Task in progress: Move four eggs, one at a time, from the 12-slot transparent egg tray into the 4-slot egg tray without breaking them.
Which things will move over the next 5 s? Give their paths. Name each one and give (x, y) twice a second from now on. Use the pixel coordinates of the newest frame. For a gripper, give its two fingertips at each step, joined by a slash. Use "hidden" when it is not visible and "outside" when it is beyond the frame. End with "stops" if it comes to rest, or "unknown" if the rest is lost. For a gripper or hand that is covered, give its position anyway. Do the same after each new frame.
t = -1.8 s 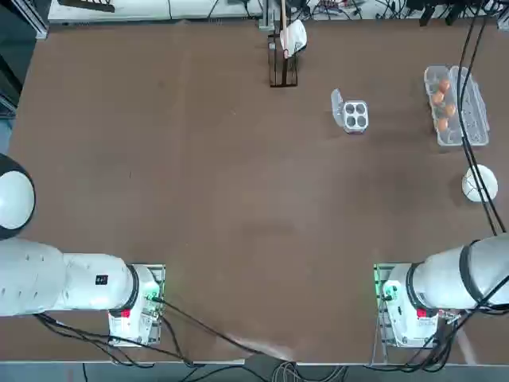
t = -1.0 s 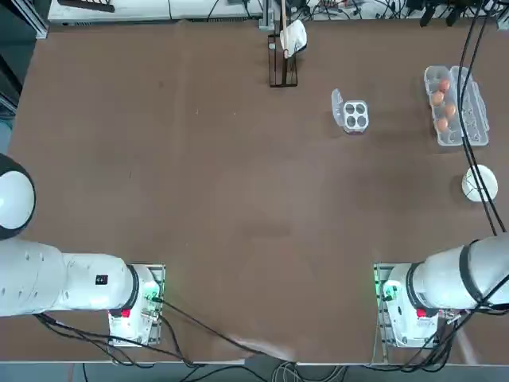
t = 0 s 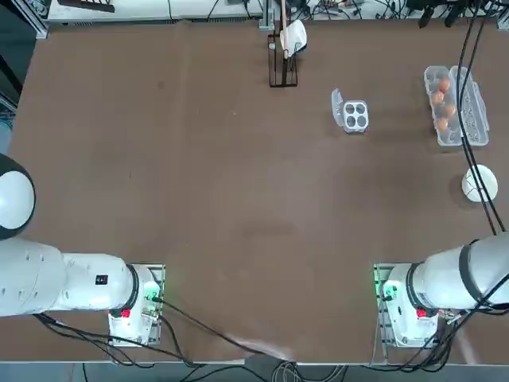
right gripper: (422, 27)/(448, 25) (420, 33)/(445, 29) (426, 46)/(448, 38) (431, 59)/(450, 47) (435, 75)/(447, 60) (440, 91)/(450, 71) (443, 101)/(451, 78) (445, 107)/(452, 83) (448, 113)/(453, 88) (450, 117)/(453, 92) (450, 120)/(452, 95)

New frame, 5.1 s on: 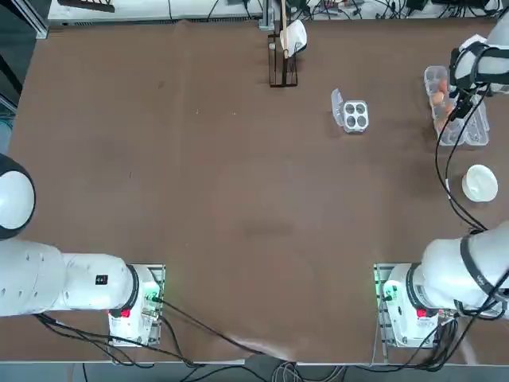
right gripper: (450, 120)/(451, 96) (449, 124)/(449, 101) (448, 128)/(448, 105) (447, 131)/(446, 108) (446, 132)/(445, 110) (445, 134)/(443, 111) (444, 134)/(442, 113) (443, 134)/(441, 114) (442, 133)/(441, 115) (442, 132)/(441, 115) (444, 129)/(443, 112)

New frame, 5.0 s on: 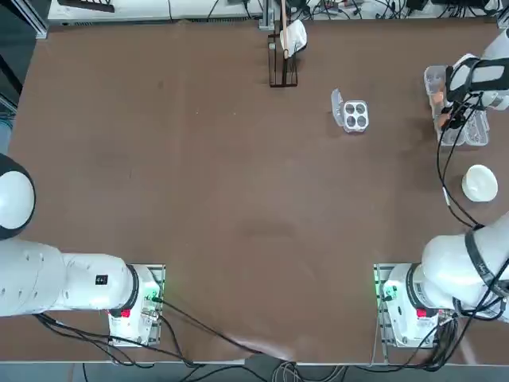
brown egg: (444, 120) (449, 111) (457, 99) (451, 89) (437, 84) (411, 84) (384, 91) (366, 98) (361, 104) (357, 109) (354, 114)
right gripper: (444, 129)/(443, 112) (449, 121)/(449, 103) (455, 110)/(456, 92) (449, 99)/(452, 80) (434, 95)/(439, 76) (408, 92)/(414, 78) (380, 96)/(387, 87) (360, 103)/(370, 94) (356, 108)/(366, 100) (352, 114)/(362, 105) (348, 119)/(359, 110)

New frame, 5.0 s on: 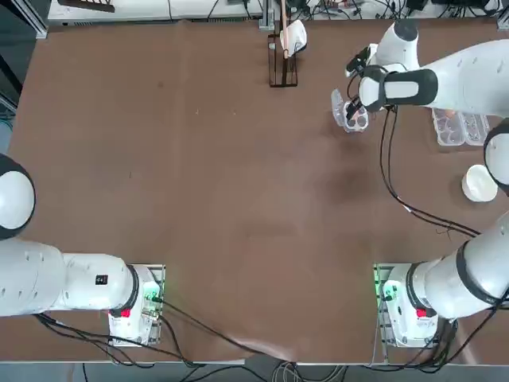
right gripper: (348, 119)/(359, 110) (348, 120)/(358, 111) (348, 120)/(358, 111) (348, 122)/(357, 114) (353, 118)/(362, 108) (364, 107)/(370, 95) (375, 96)/(379, 82) (408, 90)/(413, 73) (433, 94)/(437, 74) (447, 106)/(448, 84) (451, 111)/(451, 89)

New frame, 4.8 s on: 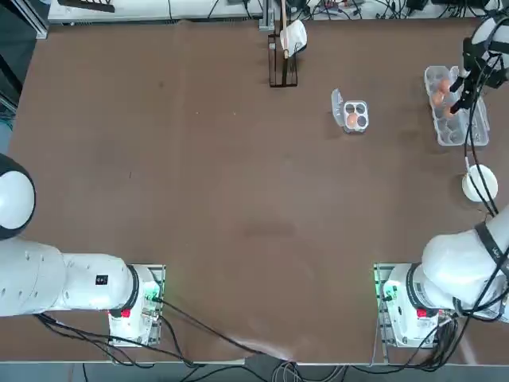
right gripper: (452, 111)/(452, 90) (451, 110)/(451, 89) (449, 105)/(449, 84) (443, 100)/(443, 78) (438, 103)/(437, 82) (437, 107)/(435, 87) (436, 109)/(434, 90) (436, 109)/(434, 91) (437, 107)/(435, 91) (437, 107)/(435, 91) (440, 102)/(439, 87)

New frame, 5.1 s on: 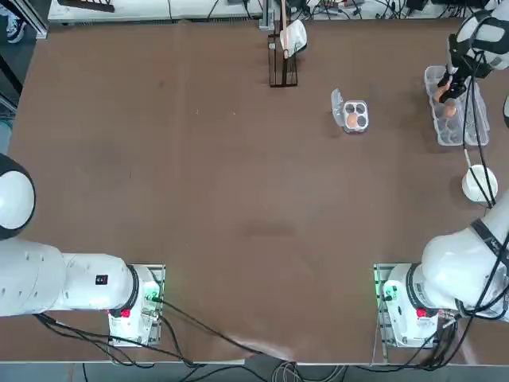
brown egg: (441, 94) (446, 84) (447, 74) (424, 71) (397, 71) (375, 76) (357, 86) (353, 95) (352, 100) (352, 104) (352, 105)
right gripper: (441, 101)/(440, 85) (447, 92)/(445, 75) (447, 83)/(446, 66) (421, 78)/(425, 64) (392, 76)/(400, 66) (369, 79)/(379, 71) (352, 88)/(363, 82) (346, 97)/(359, 91) (345, 102)/(358, 97) (346, 107)/(358, 100) (346, 107)/(359, 102)

